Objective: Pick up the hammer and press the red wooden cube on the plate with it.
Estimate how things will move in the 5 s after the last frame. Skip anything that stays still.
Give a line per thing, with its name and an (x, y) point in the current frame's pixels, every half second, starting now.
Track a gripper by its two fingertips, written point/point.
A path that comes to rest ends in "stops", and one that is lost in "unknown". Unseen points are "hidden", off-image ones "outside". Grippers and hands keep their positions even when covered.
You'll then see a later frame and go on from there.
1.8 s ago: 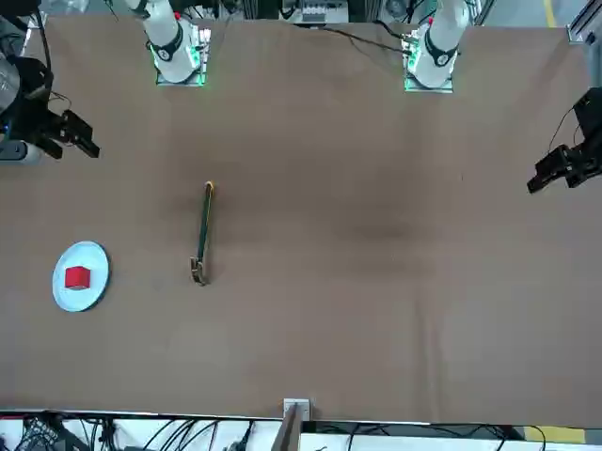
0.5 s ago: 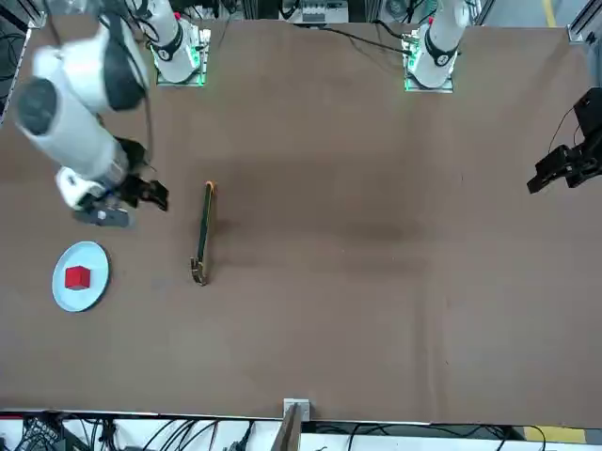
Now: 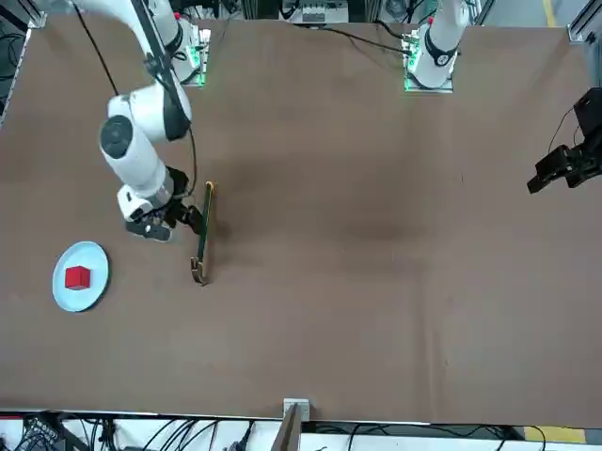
claw hammer with green and yellow handle: (202, 236) (202, 236) (202, 236) (202, 236) (184, 236) (147, 235) (110, 235) (73, 238) (73, 245) stops
left gripper: (200, 234)/(176, 229) (204, 245)/(183, 241) (208, 256)/(190, 252) (207, 256)/(194, 253) (188, 256)/(178, 254) (152, 256)/(141, 254) (115, 256)/(104, 255) (78, 261)/(69, 258) (79, 266)/(69, 263) stops

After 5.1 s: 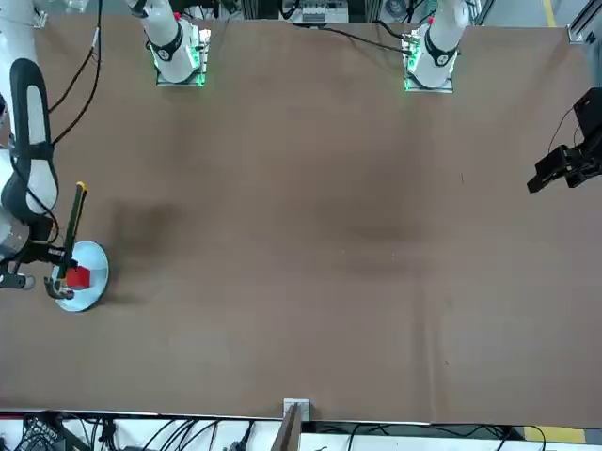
claw hammer with green and yellow handle: (70, 245) (65, 236) (67, 230) (71, 229) (72, 230) (73, 231) (67, 232) (65, 231) (77, 234) (94, 233) (137, 233)
left gripper: (75, 266)/(66, 263) (73, 258)/(63, 256) (75, 252)/(65, 249) (78, 250)/(69, 247) (79, 250)/(70, 248) (80, 251)/(70, 248) (74, 252)/(65, 249) (72, 251)/(63, 248) (83, 253)/(73, 250) (102, 253)/(92, 251) (143, 253)/(134, 251)

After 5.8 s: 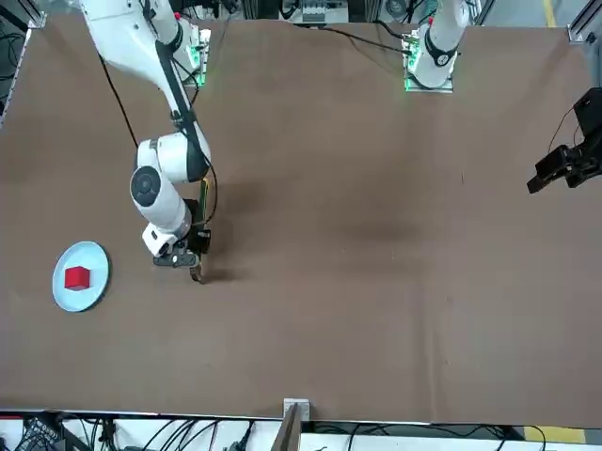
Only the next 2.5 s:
left gripper: (206, 253)/(196, 251) (197, 249)/(180, 247) (189, 245)/(165, 243) (170, 234)/(140, 233) (132, 210)/(98, 212) (103, 185)/(66, 186)

